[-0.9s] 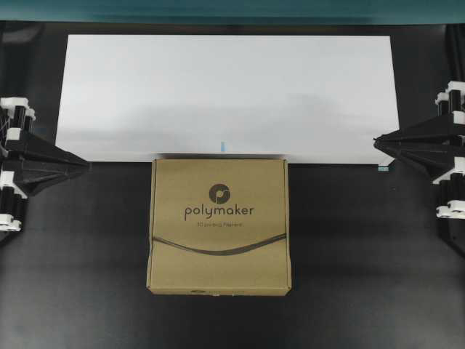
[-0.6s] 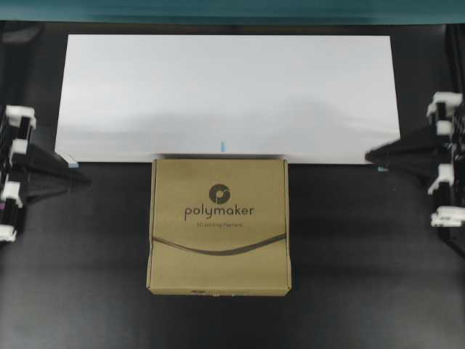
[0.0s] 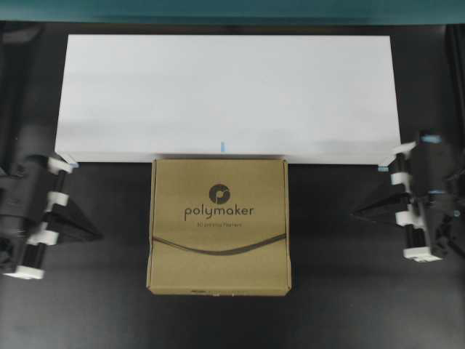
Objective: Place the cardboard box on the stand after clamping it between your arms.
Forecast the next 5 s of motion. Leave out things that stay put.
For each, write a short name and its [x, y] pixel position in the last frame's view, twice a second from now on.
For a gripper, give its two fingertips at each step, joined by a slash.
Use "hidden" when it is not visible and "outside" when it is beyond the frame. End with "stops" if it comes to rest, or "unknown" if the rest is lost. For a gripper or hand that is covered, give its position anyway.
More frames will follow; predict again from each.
brown cardboard box: [219, 226] [219, 226] [219, 226] [222, 227] [223, 228] [220, 224] [221, 212] [224, 187] [224, 162] [220, 137] [216, 113]
robot's left gripper: [105, 231]/[104, 237] [129, 226]/[123, 254] [148, 210]/[143, 252] [174, 213]/[167, 254] [175, 212]/[169, 254] [171, 211]/[166, 252] [168, 191]/[163, 238] [172, 168]/[169, 216] [171, 132]/[169, 178] [168, 109]/[168, 154] [164, 89]/[165, 133]
robot's right gripper: [354, 220]/[353, 212] [328, 238]/[326, 220] [305, 257]/[302, 211] [285, 261]/[283, 216] [276, 261]/[274, 216] [273, 260]/[271, 215] [283, 250]/[281, 199] [288, 225]/[287, 173] [281, 193]/[281, 144] [273, 163]/[272, 114] [267, 149]/[267, 102]

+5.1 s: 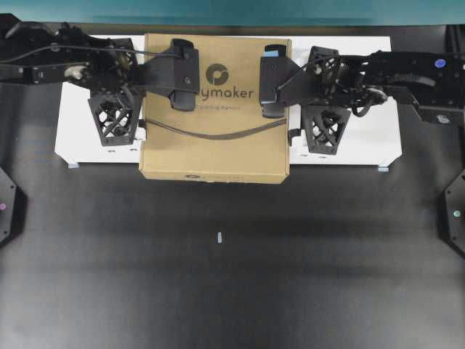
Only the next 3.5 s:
brown cardboard box: [216, 108] [222, 92] [224, 84] [220, 86] stops
robot's left gripper: [164, 88]/[165, 132] [169, 69]/[172, 111] [169, 61]/[174, 103] [156, 58]/[162, 101] [143, 50]/[147, 94] [130, 21]/[140, 65] [117, 35]/[125, 82] [72, 97]/[75, 150]
robot's right gripper: [267, 147]/[268, 100] [272, 126]/[275, 79] [277, 116]/[279, 70] [279, 107]/[283, 60] [289, 96]/[296, 49] [298, 53]/[316, 10] [303, 79]/[318, 33] [315, 161]/[320, 108]

